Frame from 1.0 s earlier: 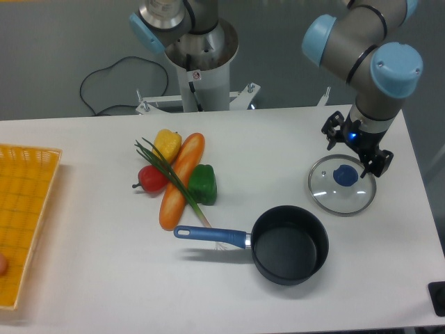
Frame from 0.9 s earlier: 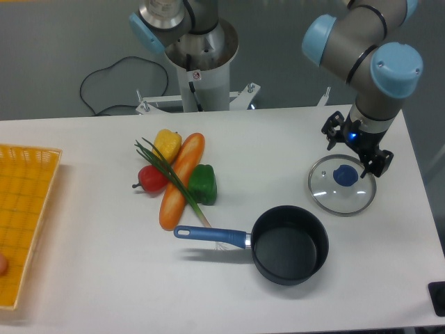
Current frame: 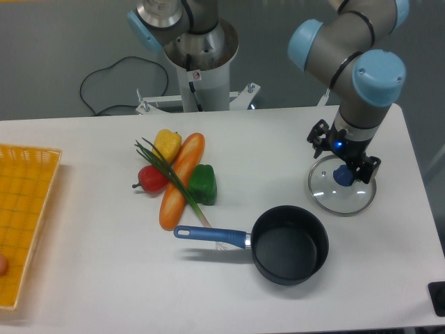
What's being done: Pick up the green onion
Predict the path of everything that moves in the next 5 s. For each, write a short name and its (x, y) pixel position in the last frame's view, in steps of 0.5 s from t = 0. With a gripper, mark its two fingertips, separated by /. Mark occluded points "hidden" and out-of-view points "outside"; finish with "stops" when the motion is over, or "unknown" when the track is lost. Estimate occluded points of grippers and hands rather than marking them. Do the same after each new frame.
gripper: (351, 182)/(318, 158) (309, 175)/(274, 156) (257, 167)/(221, 153) (239, 175)/(202, 167) (229, 193)/(192, 192) (226, 198)/(190, 200) (224, 206)/(188, 209) (226, 213)/(190, 217) (226, 215)/(191, 219) (224, 213)/(189, 218) (222, 213)/(188, 217)

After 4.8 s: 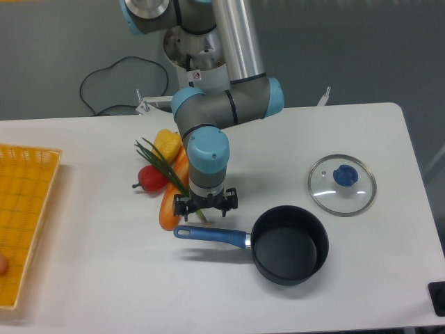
green onion: (179, 186) (179, 186) (179, 186) (179, 186) (179, 186) (188, 185) (194, 183) (176, 180) (157, 178) (148, 178) (146, 178)
yellow bell pepper: (167, 145) (167, 145) (167, 145) (167, 145) (167, 145) (166, 147) (166, 148) hidden hidden hidden (123, 150)
gripper: (223, 213)/(188, 217) (220, 214)/(189, 218) (218, 215)/(189, 218) (216, 216)/(191, 219) (211, 217)/(193, 219) (208, 218)/(197, 219) (206, 217)/(198, 218) (191, 214)/(183, 215) (161, 206)/(153, 206) (140, 203)/(131, 204) (158, 212)/(149, 213)

